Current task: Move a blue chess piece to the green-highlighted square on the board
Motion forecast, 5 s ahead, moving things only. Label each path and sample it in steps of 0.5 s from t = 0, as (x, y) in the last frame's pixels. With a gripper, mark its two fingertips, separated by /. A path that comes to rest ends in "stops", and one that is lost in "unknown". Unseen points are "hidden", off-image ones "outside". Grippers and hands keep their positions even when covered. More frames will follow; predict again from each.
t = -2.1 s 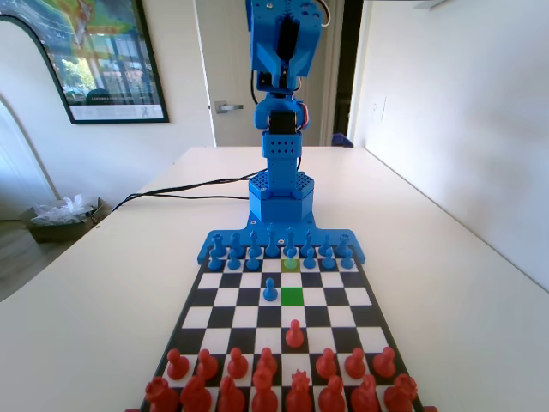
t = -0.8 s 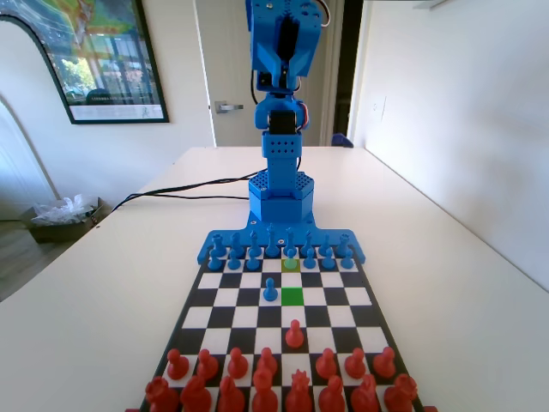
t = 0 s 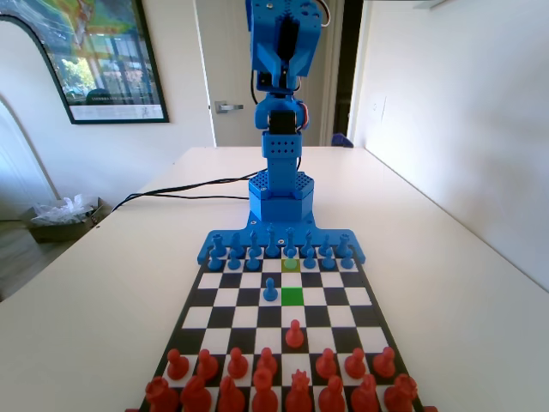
gripper: (278, 107)/(284, 108) (278, 107)/(284, 108) (278, 107)/(279, 107) (278, 109)/(280, 109) (288, 181)/(289, 181) (299, 234)/(300, 235) (289, 250)/(291, 251) (285, 250)/(290, 254) (284, 252)/(290, 256) (283, 255)/(288, 258) (282, 257)/(288, 261)

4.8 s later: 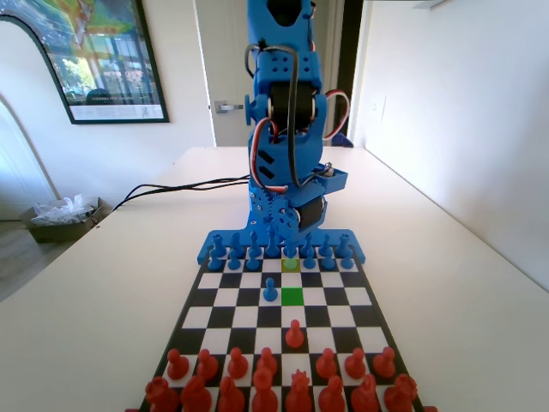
blue pawn: (291, 259) (291, 259) (291, 259) (291, 259) (291, 259) (291, 259) (291, 259) (290, 269) (289, 278) (290, 291) (292, 295)
gripper: (282, 256)/(287, 260) (282, 259)/(288, 264) (282, 262)/(288, 267) (284, 267)/(290, 271) (288, 265)/(294, 270) (286, 268)/(291, 272) (286, 267)/(288, 269) (281, 267)/(283, 269) (284, 286)/(286, 288) (285, 302)/(287, 304) (288, 308)/(291, 310)

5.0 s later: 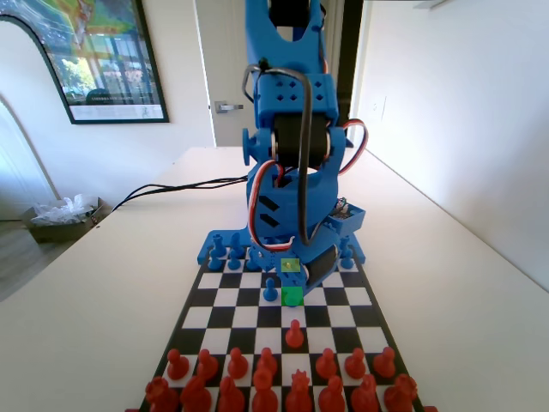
gripper: (288, 308)/(291, 310) (288, 304)/(290, 306) (287, 304)/(292, 309) (285, 295)/(293, 302) (284, 258)/(287, 260) (281, 143)/(282, 143) (282, 120)/(283, 120) (284, 114)/(285, 114) (279, 106)/(286, 107) stops

